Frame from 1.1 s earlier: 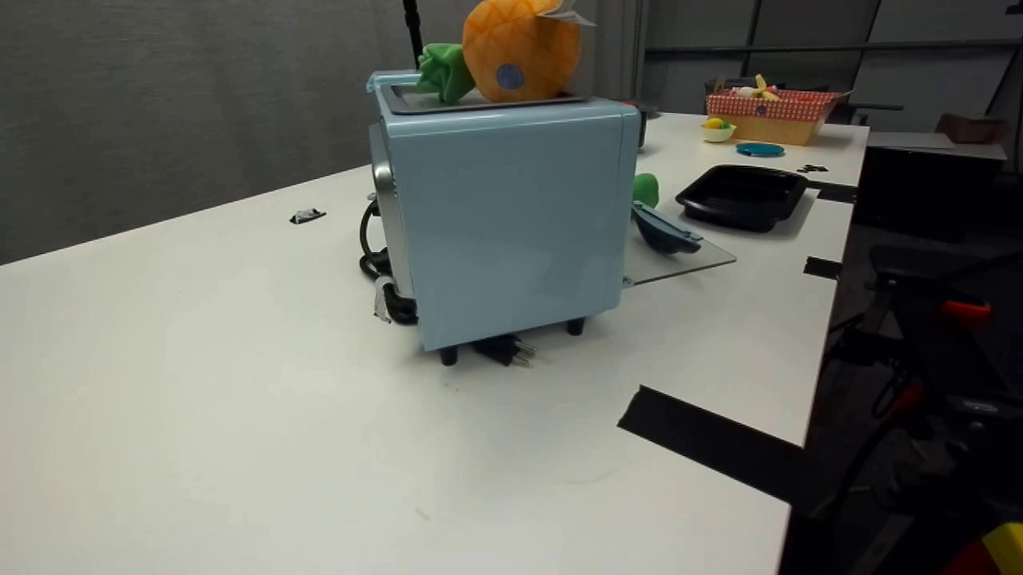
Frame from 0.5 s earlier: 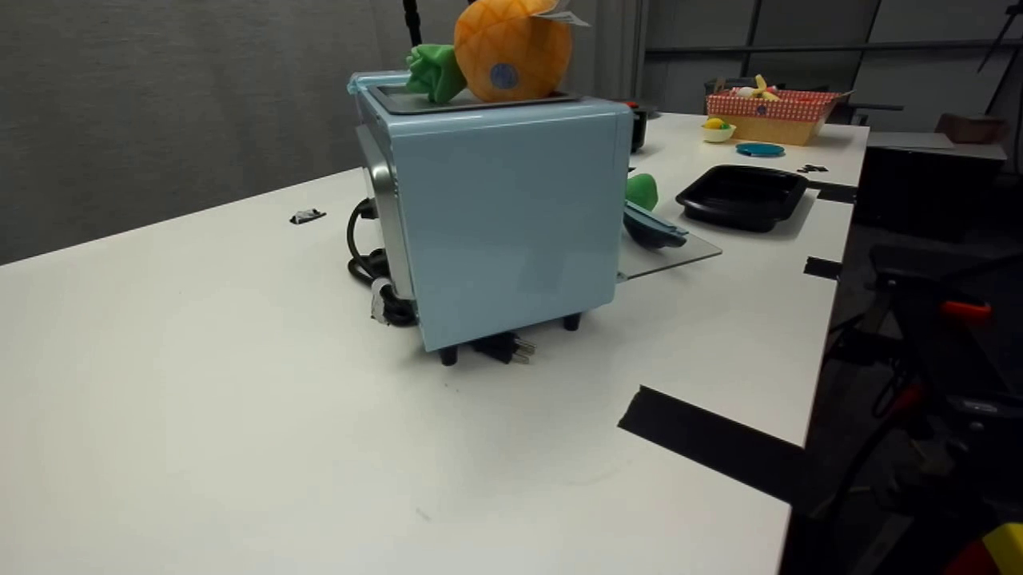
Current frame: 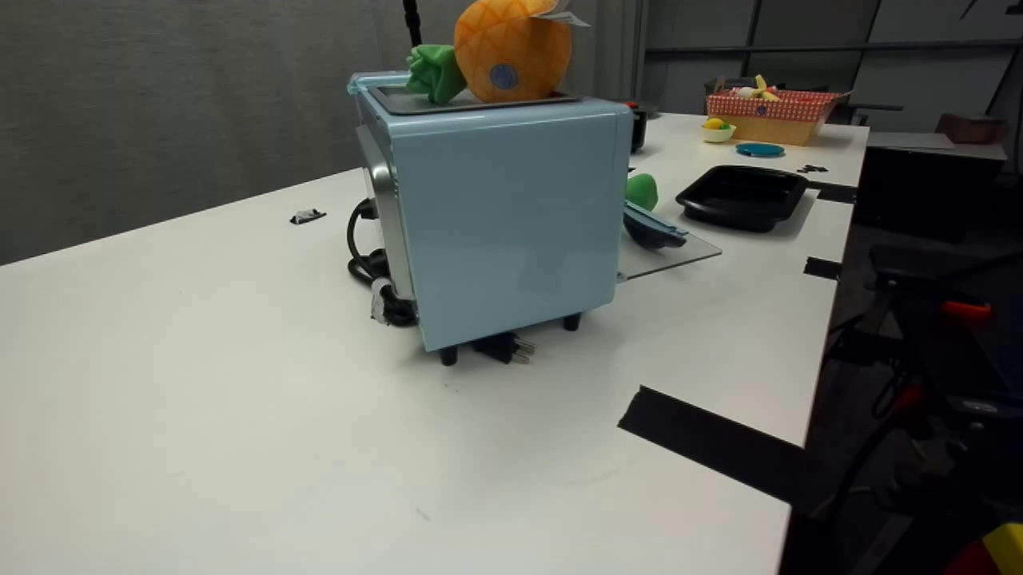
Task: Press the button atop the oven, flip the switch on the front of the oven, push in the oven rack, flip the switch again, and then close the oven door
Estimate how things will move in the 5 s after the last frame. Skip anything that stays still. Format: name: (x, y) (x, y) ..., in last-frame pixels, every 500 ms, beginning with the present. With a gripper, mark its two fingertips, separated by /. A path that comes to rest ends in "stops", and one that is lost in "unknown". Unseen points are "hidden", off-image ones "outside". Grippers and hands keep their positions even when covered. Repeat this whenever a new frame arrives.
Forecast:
light blue toaster oven: (491, 216) (491, 216) (491, 216) (491, 216) (491, 216) (491, 216) (491, 216) (491, 216) (491, 216) (486, 216) (461, 216)
glass oven door with blue handle: (635, 236) (635, 236) (635, 236) (635, 236) (635, 236) (635, 236) (635, 236) (635, 236) (635, 236) (631, 235) (613, 227)
plush pineapple: (497, 53) (497, 53) (497, 53) (497, 53) (497, 53) (497, 53) (497, 53) (497, 53) (497, 53) (492, 53) (467, 53)
black robot gripper: outside outside outside outside outside outside (700, 65)/(693, 63) (703, 126)/(695, 122) (697, 178)/(690, 173) (682, 212)/(679, 206) (662, 204)/(659, 197)

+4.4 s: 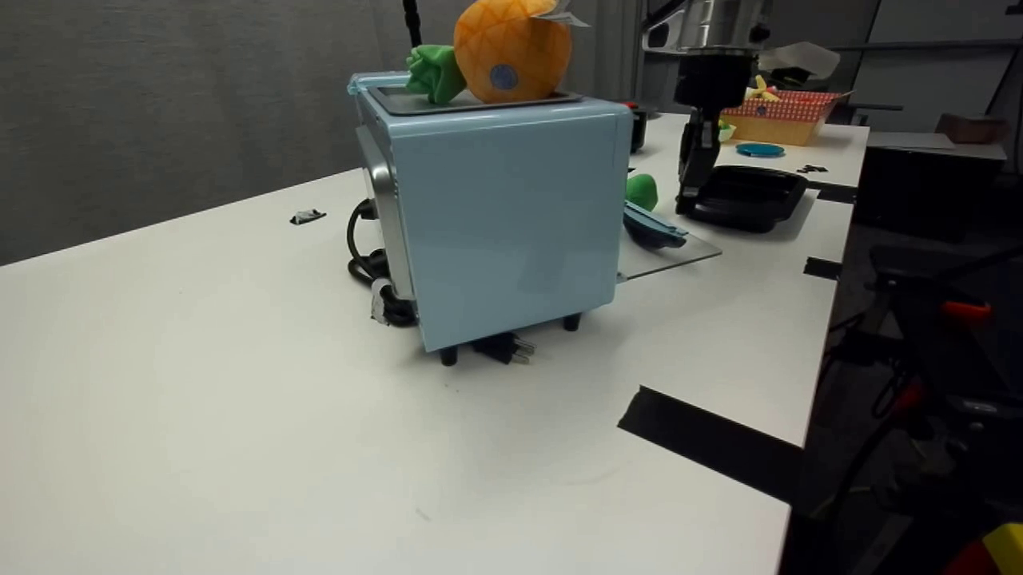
light blue toaster oven: (491, 216) (466, 216) (442, 217) (420, 217) (411, 217) stops
glass oven door with blue handle: (635, 236) (617, 229) (599, 222) (585, 216) hidden hidden hidden hidden hidden hidden hidden
plush pineapple: (497, 53) (472, 53) (447, 54) (425, 54) stops
black robot gripper: (686, 214)/(683, 208) (666, 205)/(663, 199) (647, 197)/(643, 189) (622, 181)/(617, 173) (572, 134)/(569, 128) (570, 79)/(566, 74) outside outside outside outside outside

